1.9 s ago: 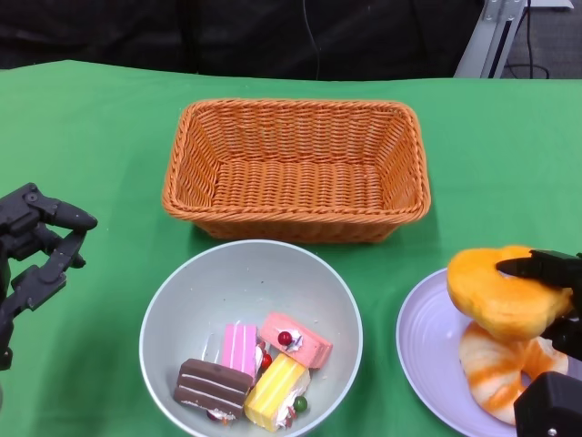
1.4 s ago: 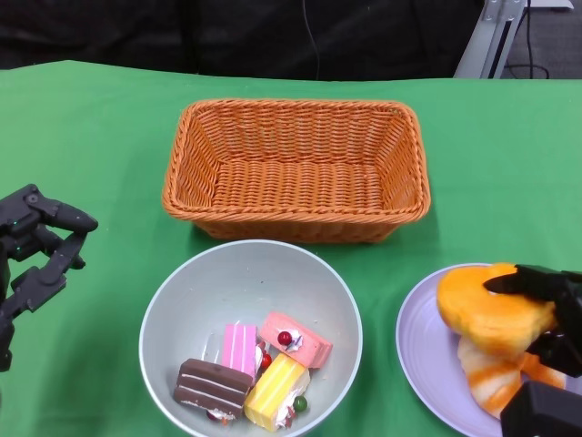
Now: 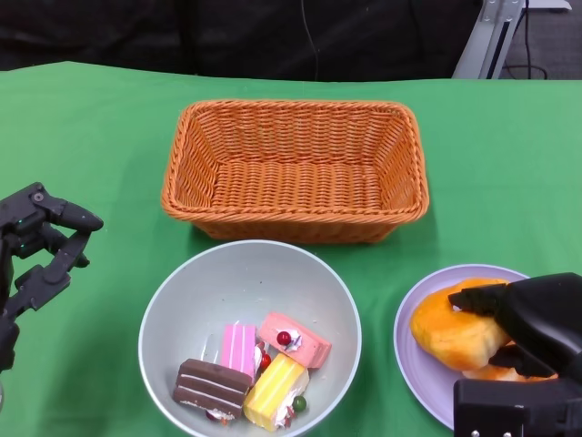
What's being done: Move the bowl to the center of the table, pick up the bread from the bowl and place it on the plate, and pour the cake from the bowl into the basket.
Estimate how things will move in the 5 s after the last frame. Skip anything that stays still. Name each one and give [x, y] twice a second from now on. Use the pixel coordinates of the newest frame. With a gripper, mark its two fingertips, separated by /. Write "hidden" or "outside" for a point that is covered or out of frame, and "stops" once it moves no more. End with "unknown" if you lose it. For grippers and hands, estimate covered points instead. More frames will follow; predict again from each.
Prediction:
orange ring-shaped bread: [467, 323] [462, 321] [467, 322] [481, 324] [486, 314] [476, 319] [476, 320] [483, 315] [461, 322] [395, 348] [396, 350]
pale striped ring-shaped bread: [509, 368] [511, 367] [512, 366] [514, 363] [518, 358] stops
left gripper: [88, 231]/[103, 225] [86, 233]/[102, 227] [86, 234]/[102, 228] [86, 237]/[101, 231] [85, 238]/[101, 232] [85, 239]/[101, 232] stops
right gripper: [484, 358]/[448, 298] [475, 377]/[436, 294] [477, 381]/[441, 296] [485, 381]/[454, 300] [491, 376]/[462, 282] [485, 382]/[453, 286] [490, 382]/[459, 286] [507, 378]/[479, 284] [509, 372]/[479, 276] [510, 368]/[478, 266] [506, 371]/[471, 264]

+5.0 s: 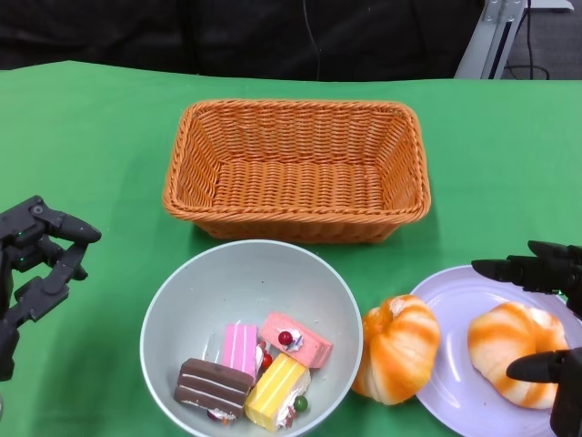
right gripper: [506, 371]/[471, 264] [503, 374]/[468, 265] [497, 372]/[464, 261] [493, 372]/[460, 260] [485, 368]/[454, 252] [462, 343]/[442, 225] [449, 351]/[429, 241] [443, 394]/[404, 295] [435, 394]/[392, 305] [428, 387]/[382, 314] [436, 397]/[383, 333]

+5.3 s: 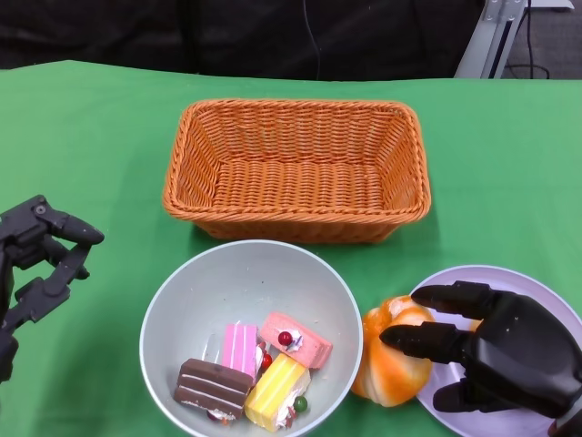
orange ring-shaped bread: [393, 351] [389, 347] [387, 349] [384, 352] [383, 354] [384, 354] [394, 350] [403, 335] [429, 309] [451, 304] [457, 320]
pale striped ring-shaped bread: [518, 356] [522, 351] [521, 348] [519, 344] stops
left gripper: [89, 244]/[105, 238] [90, 245]/[105, 239] [90, 246]/[106, 240] [90, 247]/[106, 242] [90, 249]/[107, 243] [91, 251]/[107, 245] [91, 252]/[107, 246] stops
right gripper: [433, 401]/[379, 337] [419, 393]/[369, 329] [412, 389]/[367, 333] [405, 385]/[365, 338] [400, 382]/[364, 340] [401, 380]/[368, 339] [410, 374]/[383, 334] [417, 358]/[395, 319] [440, 335]/[423, 293] [459, 331]/[446, 289] [467, 348]/[450, 308]

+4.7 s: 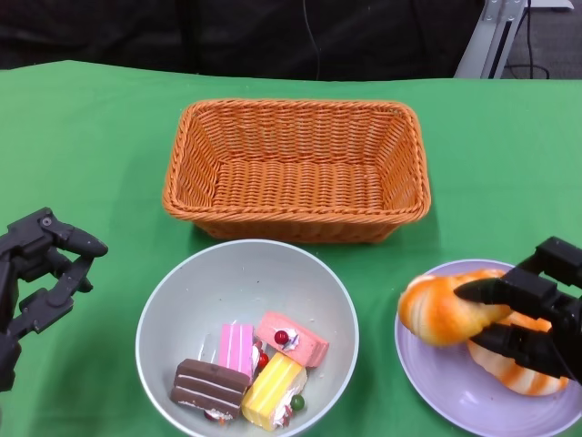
orange ring-shaped bread: [458, 306] [456, 330] [453, 335] [453, 333] [455, 337] [459, 348] [464, 353] stops
left gripper: [92, 256]/[108, 250] [91, 255]/[108, 250] [90, 254]/[107, 248] [89, 253]/[106, 248] [88, 252]/[105, 248] [88, 252]/[105, 248] [88, 252]/[105, 248] [89, 252]/[106, 247] [89, 251]/[106, 247] [90, 249]/[107, 244] [130, 278]/[148, 226]
right gripper: [466, 332]/[454, 291] [468, 358]/[447, 319] [469, 362]/[440, 324] [474, 359]/[443, 309] [481, 359]/[453, 290] [483, 349]/[462, 267] [485, 342]/[467, 260] [456, 325]/[446, 236] [429, 309]/[427, 215] [425, 313]/[415, 223] [421, 309]/[414, 298]

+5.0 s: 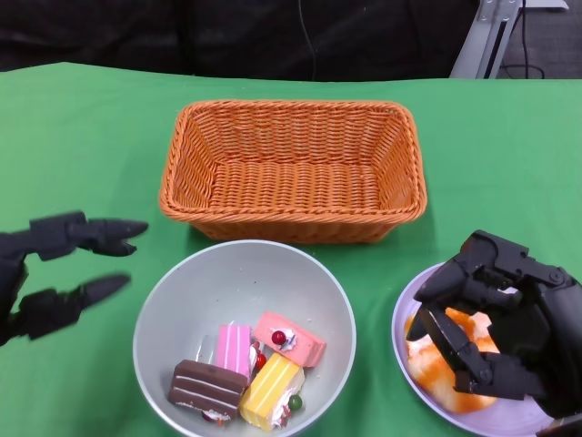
light gray bowl: [246, 340] [246, 340] [246, 340] [246, 340] [246, 340] [246, 340] [246, 340] [247, 340] [247, 340] [250, 338] [241, 323]
chocolate cake slice: [209, 390] [209, 390] [209, 390] [209, 390] [209, 390] [209, 390] [209, 390] [210, 387] [215, 375] [225, 355] [221, 345]
bright pink cake slice: [239, 352] [239, 352] [239, 352] [239, 352] [239, 352] [239, 352] [239, 352] [240, 350] [244, 339] [253, 322] [246, 305]
salmon pink cake slice: [292, 339] [292, 339] [292, 339] [292, 339] [292, 339] [292, 339] [292, 339] [292, 338] [293, 332] [304, 326] [296, 307]
yellow cake slice: [274, 391] [274, 391] [274, 391] [274, 391] [274, 391] [274, 391] [274, 391] [273, 391] [272, 388] [273, 386] [269, 367]
left gripper: [130, 278]/[148, 226] [125, 403]/[185, 298] [136, 435]/[201, 380] [160, 435]/[215, 395] [180, 435]/[233, 412] [175, 435]/[220, 417] [177, 435]/[212, 428] [186, 435]/[224, 427] [186, 435]/[230, 413] [186, 435]/[234, 391] [191, 421]/[226, 387]
right gripper: [421, 309]/[414, 298] [430, 301]/[427, 292] [426, 300]/[423, 290] [418, 308]/[414, 297] [413, 311]/[407, 301] [412, 315]/[407, 305] [412, 318]/[407, 307] stops

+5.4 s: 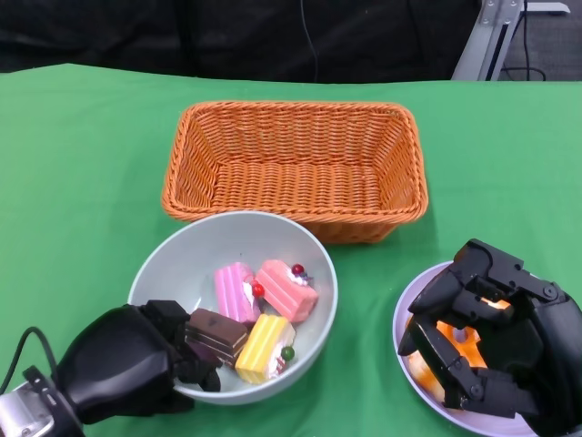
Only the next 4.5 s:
light gray bowl: [233, 308] [246, 313] [237, 291] [266, 231] [299, 163] [334, 123] [366, 84] [385, 76] [379, 75] [347, 82]
chocolate cake slice: [215, 339] [224, 342] [216, 324] [245, 272] [282, 208] hidden hidden hidden [320, 157] hidden
bright pink cake slice: [237, 293] [253, 300] [248, 276] [276, 223] [299, 169] [323, 136] hidden hidden hidden hidden
salmon pink cake slice: [286, 290] [304, 301] [306, 276] [337, 220] [356, 153] [375, 117] hidden hidden hidden [268, 184]
yellow cake slice: [266, 349] [275, 360] [274, 341] [305, 285] hidden hidden hidden hidden hidden [311, 177]
left gripper: [195, 404]/[216, 389] [194, 405]/[211, 385] [185, 399]/[195, 383] [214, 343]/[218, 309] [263, 262]/[264, 200] [305, 204]/[307, 138] [350, 162]/[336, 86] [377, 119]/[336, 54] [368, 77]/[316, 48] [333, 63]/[286, 66]
right gripper: [412, 320]/[408, 310] [412, 320]/[407, 310] [409, 323]/[406, 312] [406, 331]/[399, 319] [386, 353]/[380, 342] [375, 371]/[369, 362] [372, 377]/[366, 368] [370, 380]/[364, 371] stops

